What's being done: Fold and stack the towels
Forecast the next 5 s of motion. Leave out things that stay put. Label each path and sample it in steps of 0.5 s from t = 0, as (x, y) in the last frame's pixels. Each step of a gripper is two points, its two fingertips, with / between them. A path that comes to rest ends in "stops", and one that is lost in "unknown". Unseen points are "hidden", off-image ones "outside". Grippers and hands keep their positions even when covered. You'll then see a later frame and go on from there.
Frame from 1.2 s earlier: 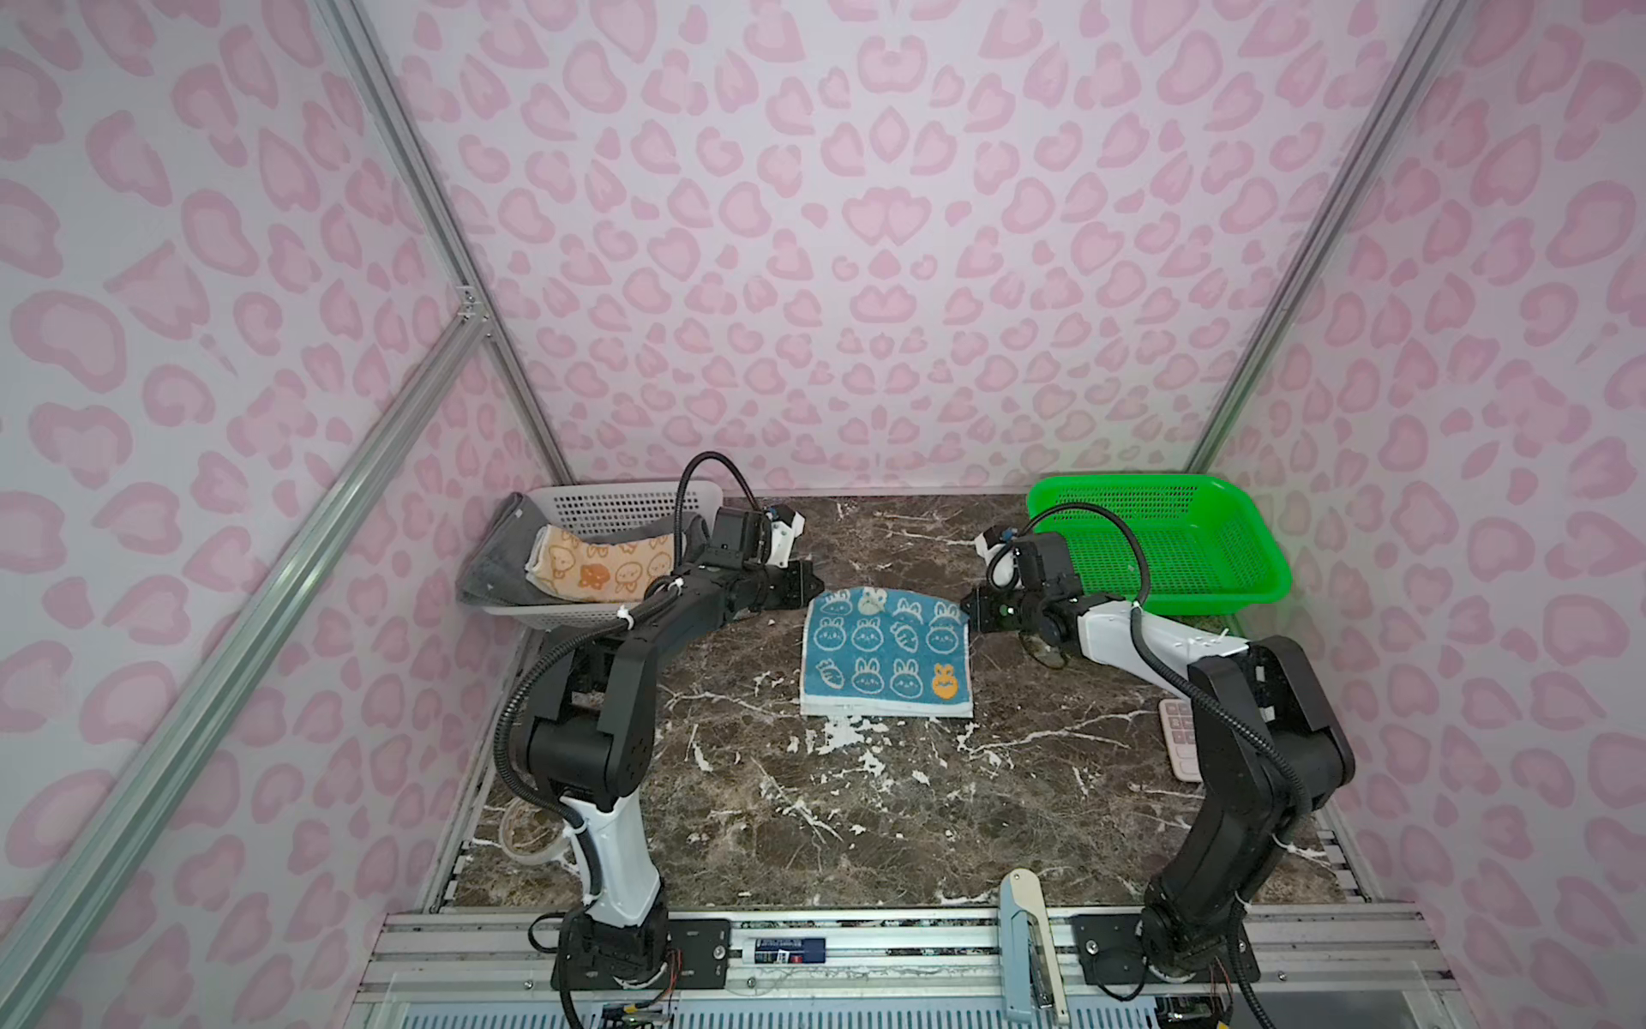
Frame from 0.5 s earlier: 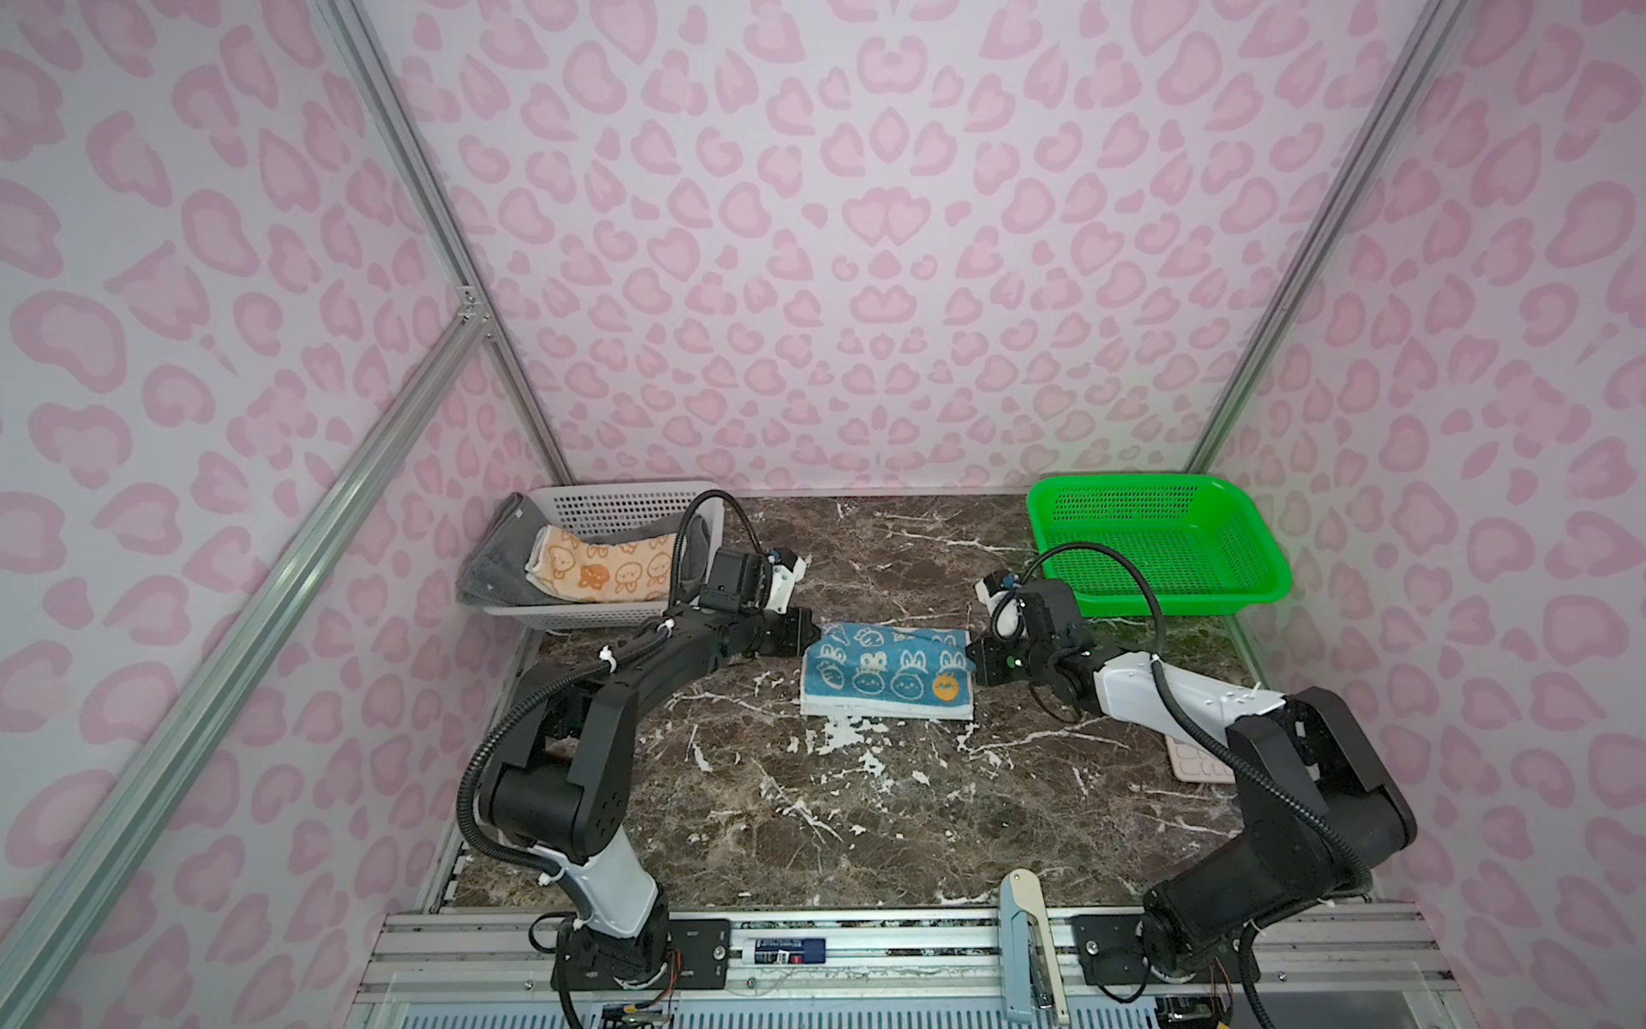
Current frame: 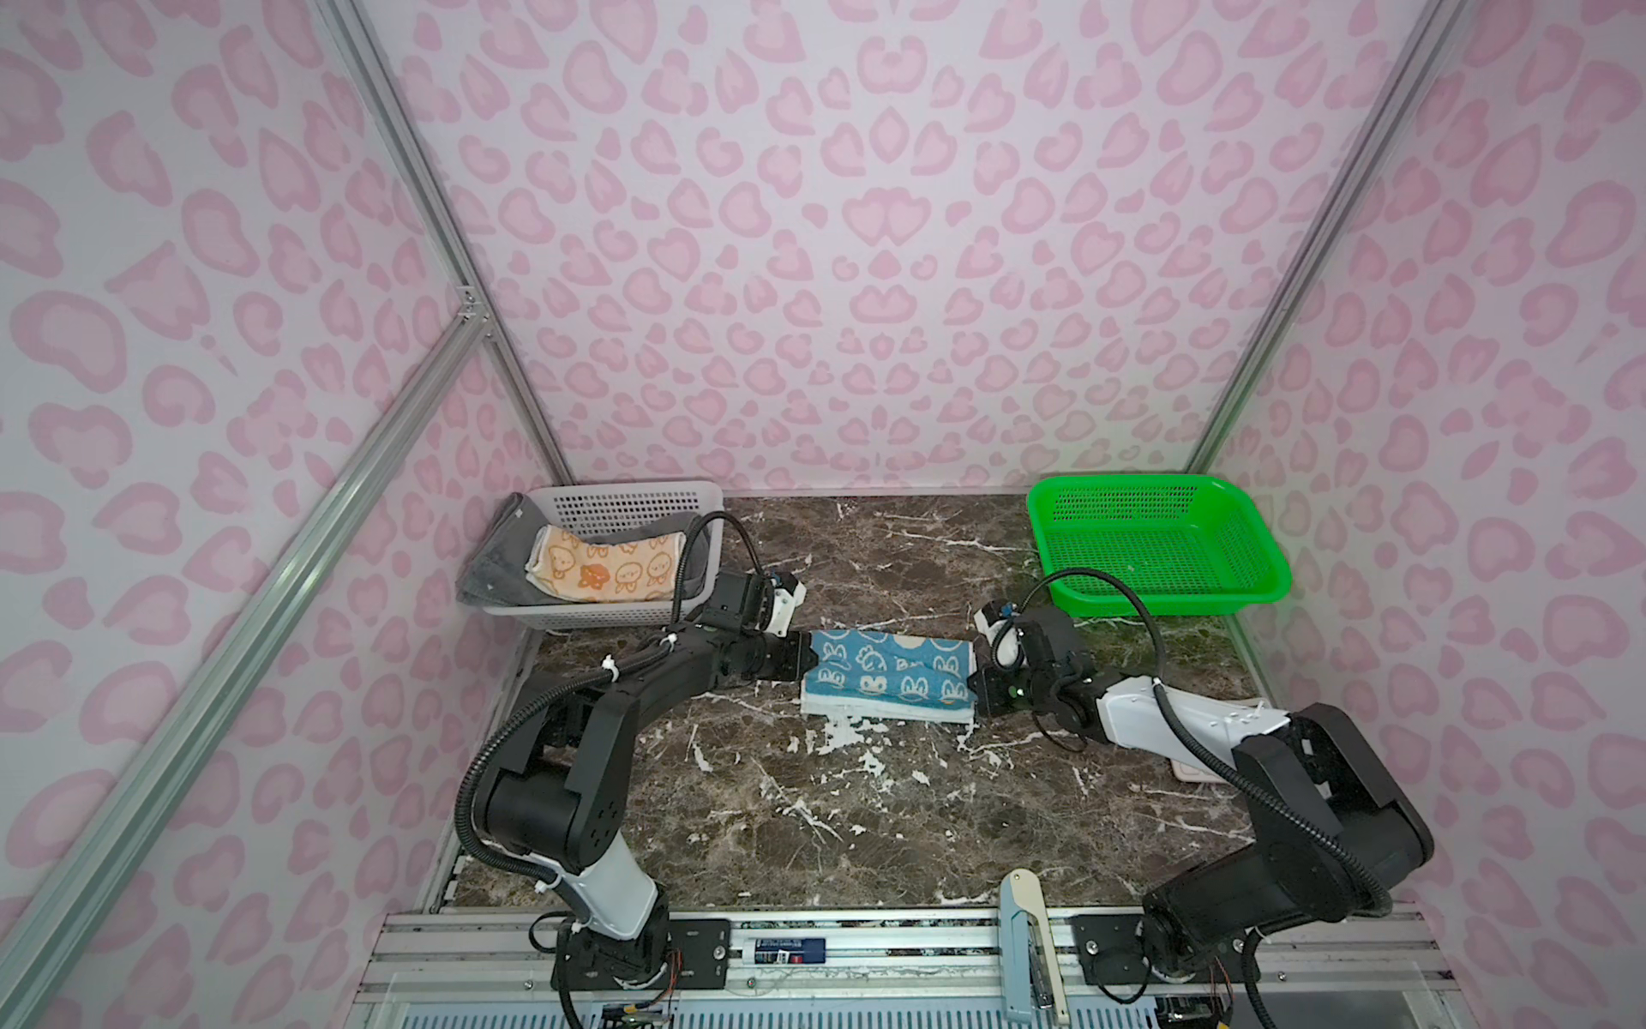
blue bunny-print towel: (887, 677) (887, 679) (887, 679) (887, 679) (886, 679) (886, 679) (887, 679) (887, 679) (885, 675) (846, 629) (767, 585)
left gripper: (813, 666)/(818, 659) (811, 683)/(816, 676) (794, 676)/(799, 661) (774, 663)/(779, 638) (787, 672)/(791, 649) (810, 675)/(813, 656) (828, 668)/(829, 651) (831, 668)/(831, 654) (827, 661)/(829, 650) (797, 603)/(799, 591) (726, 562)/(729, 549)
right gripper: (970, 689)/(967, 682) (970, 707)/(967, 697) (925, 719)/(919, 706) (869, 729)/(859, 714) (867, 720)/(855, 703) (875, 707)/(863, 689) (880, 702)/(867, 684) (880, 702)/(867, 684) (884, 702)/(869, 680) (874, 704)/(857, 677) (865, 708)/(843, 678)

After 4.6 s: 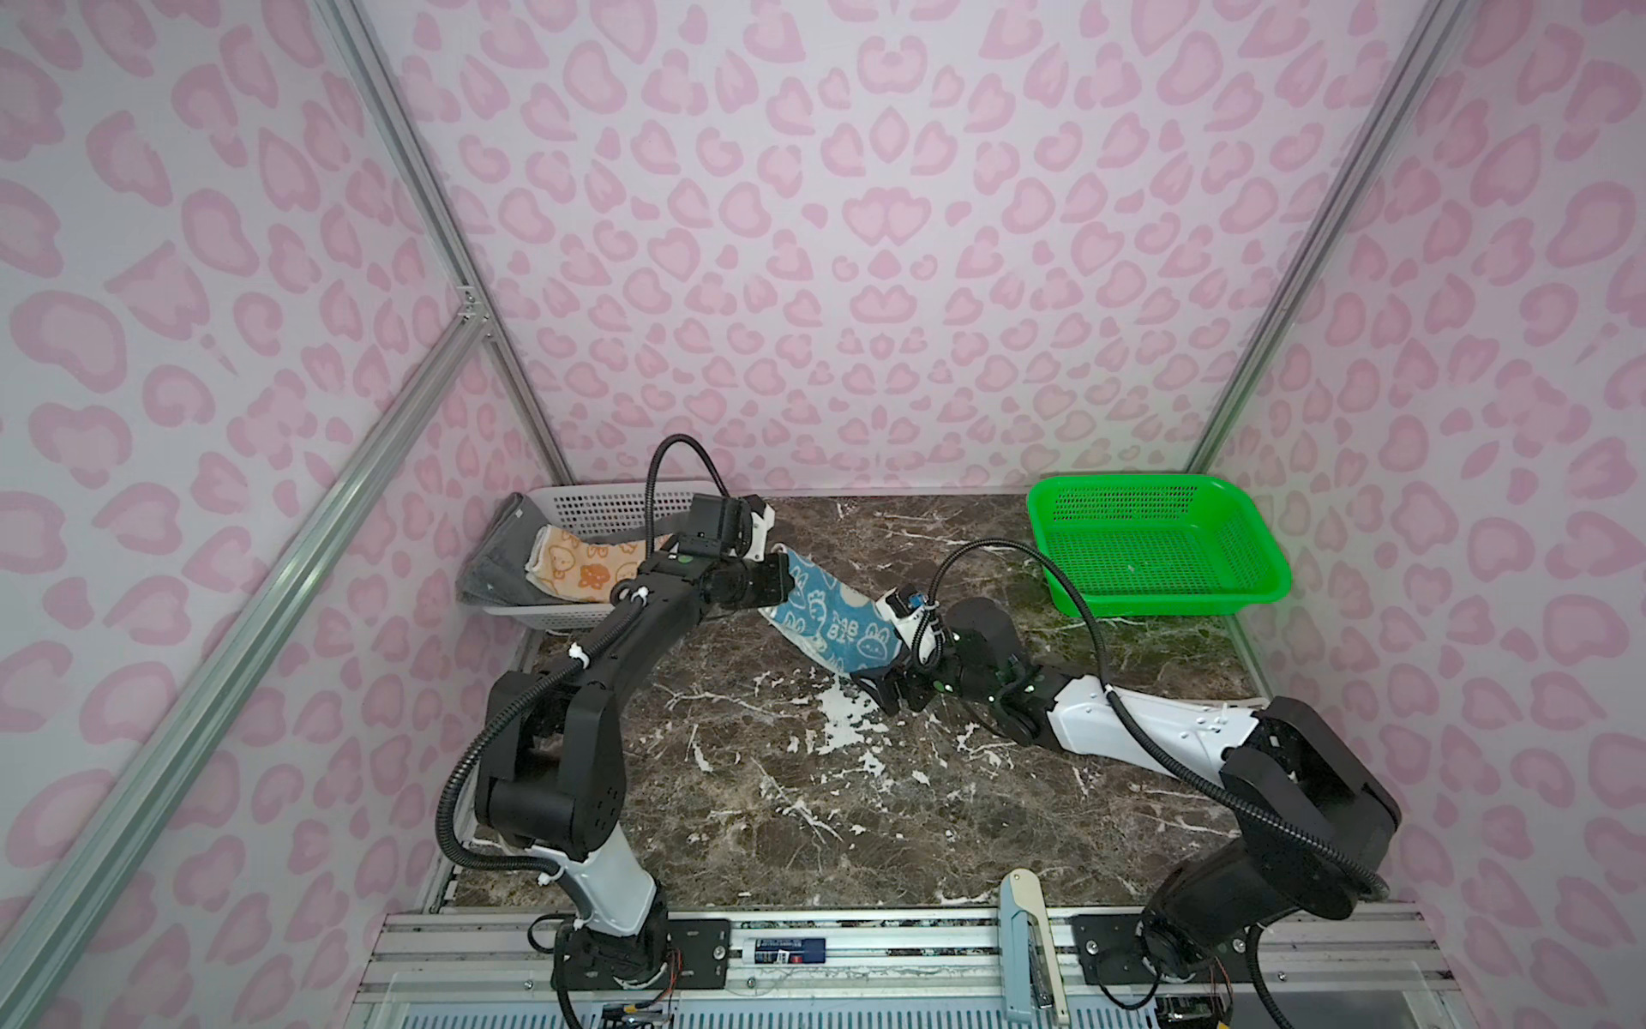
blue bunny-print towel: (836, 617) (750, 577) (701, 558) (672, 553) (653, 551) (641, 552) stops
left gripper: (790, 589)/(792, 576) (710, 555)/(713, 542) (657, 551)/(660, 538) (629, 550)/(631, 538) (619, 549)/(621, 538) (612, 548)/(614, 538) (610, 547)/(612, 534) (617, 540)/(616, 519) (645, 548)/(640, 522) (682, 617)/(674, 589) (702, 682)/(692, 656)
right gripper: (872, 705)/(854, 677) (863, 709)/(840, 679) (861, 713)/(835, 679) (858, 711)/(832, 678) (855, 709)/(827, 675) (854, 707)/(826, 676) (854, 707)/(826, 677) (854, 708)/(826, 677) (858, 709)/(833, 676) (882, 700)/(862, 666) (1008, 682)/(1006, 653)

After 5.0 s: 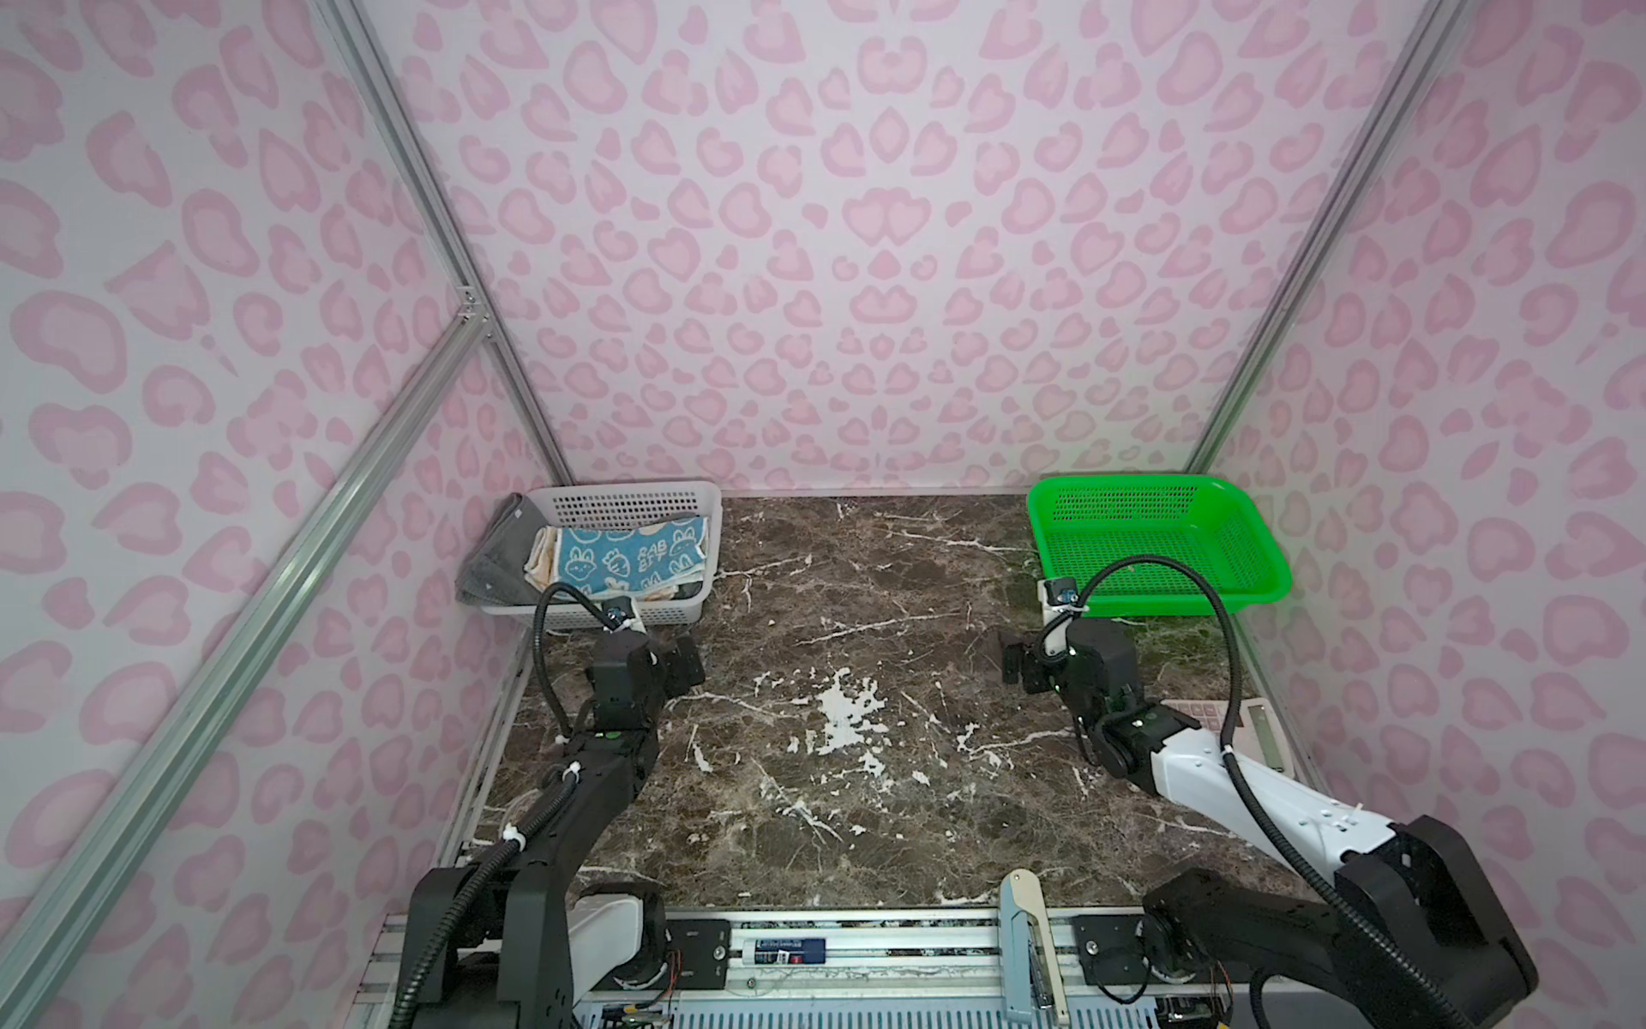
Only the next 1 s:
right gripper: (1008, 682)/(1006, 653) (1080, 697)/(1085, 669) (1067, 684)/(1075, 659)

